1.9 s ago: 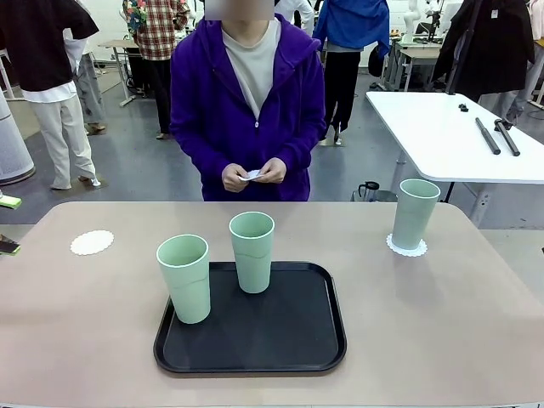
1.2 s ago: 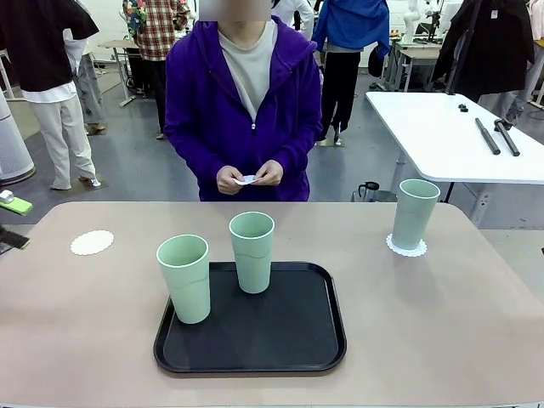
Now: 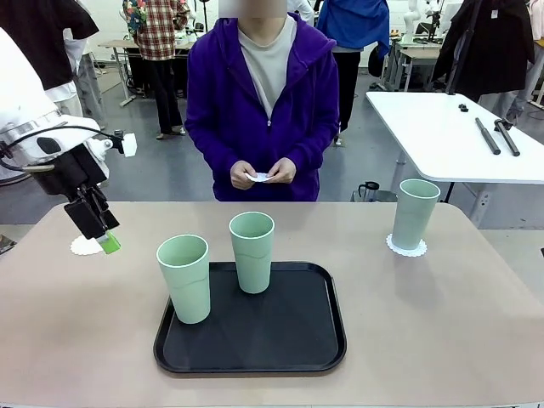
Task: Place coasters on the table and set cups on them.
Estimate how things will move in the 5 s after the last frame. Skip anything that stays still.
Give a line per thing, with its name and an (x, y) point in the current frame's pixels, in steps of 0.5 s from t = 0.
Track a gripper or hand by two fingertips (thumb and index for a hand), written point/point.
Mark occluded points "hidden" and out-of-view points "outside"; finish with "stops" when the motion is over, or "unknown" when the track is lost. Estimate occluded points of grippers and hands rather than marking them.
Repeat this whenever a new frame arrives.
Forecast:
robot's left gripper: (115, 251)/(116, 229) (115, 245)/(119, 224) (108, 253)/(129, 225) (123, 268)/(142, 246) (132, 283)/(152, 258) (130, 280)/(149, 256) (138, 282)/(156, 258) (149, 291)/(166, 266) (159, 294)/(177, 270) (169, 296)/(187, 271) (174, 300)/(193, 275)

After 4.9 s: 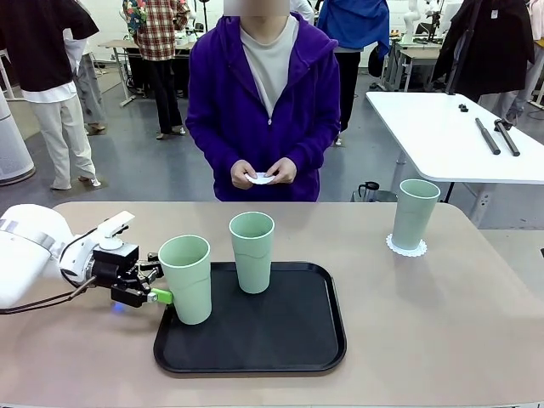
light green cup: (188, 278) (189, 280) (191, 283) (192, 286) (193, 286) (192, 285) (191, 283) (163, 216) (135, 156) (112, 154) (89, 153)
robot's left gripper: (173, 299)/(191, 274) (178, 305)/(198, 281) (183, 311)/(205, 286) (187, 318)/(210, 291) (189, 321)/(212, 293) (207, 318)/(217, 305) (199, 317)/(216, 295) (171, 236)/(181, 218) (151, 188)/(163, 176) (150, 190)/(161, 179) (96, 166)/(107, 156)

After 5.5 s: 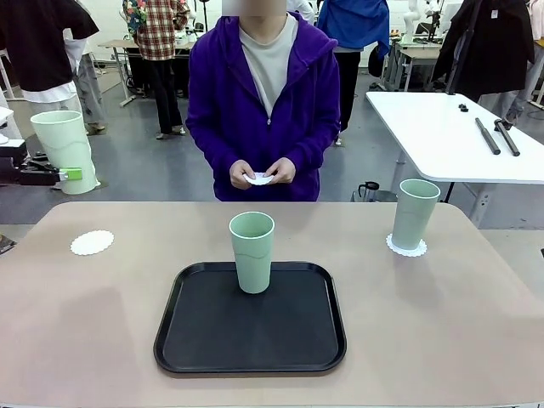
light green cup: (66, 151) (67, 157) (66, 159) (61, 167) (68, 181) (74, 196) (81, 211) (80, 211) (79, 212) stops
robot's left gripper: (85, 173)/(89, 162) (85, 179)/(89, 167) (85, 179)/(89, 167) (78, 189)/(87, 177) (78, 220)/(91, 203) (87, 231)/(99, 213) (94, 233)/(104, 216) (93, 232)/(103, 217) (93, 233)/(103, 218) (90, 233)/(101, 218) (90, 237)/(101, 221)

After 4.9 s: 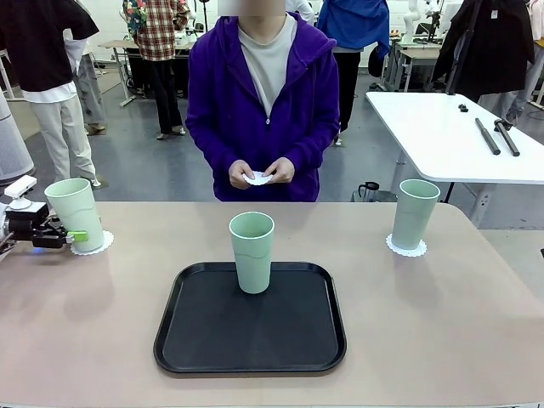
robot's left gripper: (90, 236)/(101, 220) (91, 239)/(102, 223) (88, 240)/(101, 221) (88, 242)/(101, 222) (85, 243)/(99, 222) (80, 244)/(96, 223) (74, 243)/(90, 222) (57, 237)/(73, 217) (40, 203)/(43, 185) (13, 190)/(11, 171) outside/(2, 183)

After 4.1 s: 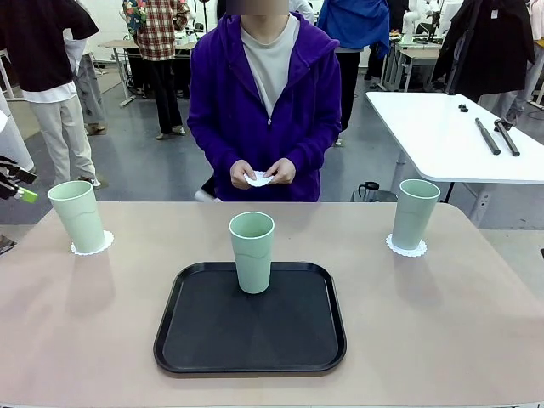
hand on the left: (255, 178)/(253, 184) (255, 178)/(253, 183) (255, 177)/(253, 182) (255, 177)/(253, 182) (255, 177)/(253, 182) (255, 177)/(253, 182) (255, 177)/(253, 181) (255, 176)/(253, 181) (255, 176)/(254, 181) (254, 175)/(253, 181) (248, 185)/(245, 190)
robot's left gripper: (36, 198)/(37, 180) (7, 191)/(6, 172) outside/(3, 186) outside/(2, 187) outside/(3, 186) outside outside outside outside outside outside

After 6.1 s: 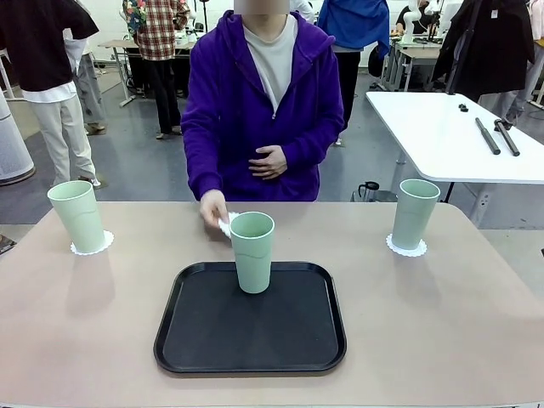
white paper coaster: (235, 225) (241, 239) stops
hand on the left: (227, 222)/(218, 227) (234, 231)/(230, 240) (235, 184)/(234, 189) (202, 208)/(196, 218) outside outside outside outside outside outside outside
hand on the right: (257, 150)/(249, 161) (257, 151)/(249, 162) (252, 156)/(246, 166) (238, 158)/(232, 168) (235, 160)/(230, 171) (243, 170)/(241, 181) (297, 203)/(300, 213) outside outside outside outside
robot's right gripper: outside outside outside outside (542, 240)/outside (470, 187)/(459, 163) (397, 190)/(380, 196) (375, 214)/(365, 230) (371, 219)/(362, 236) (371, 217)/(362, 234) (339, 195)/(335, 211)

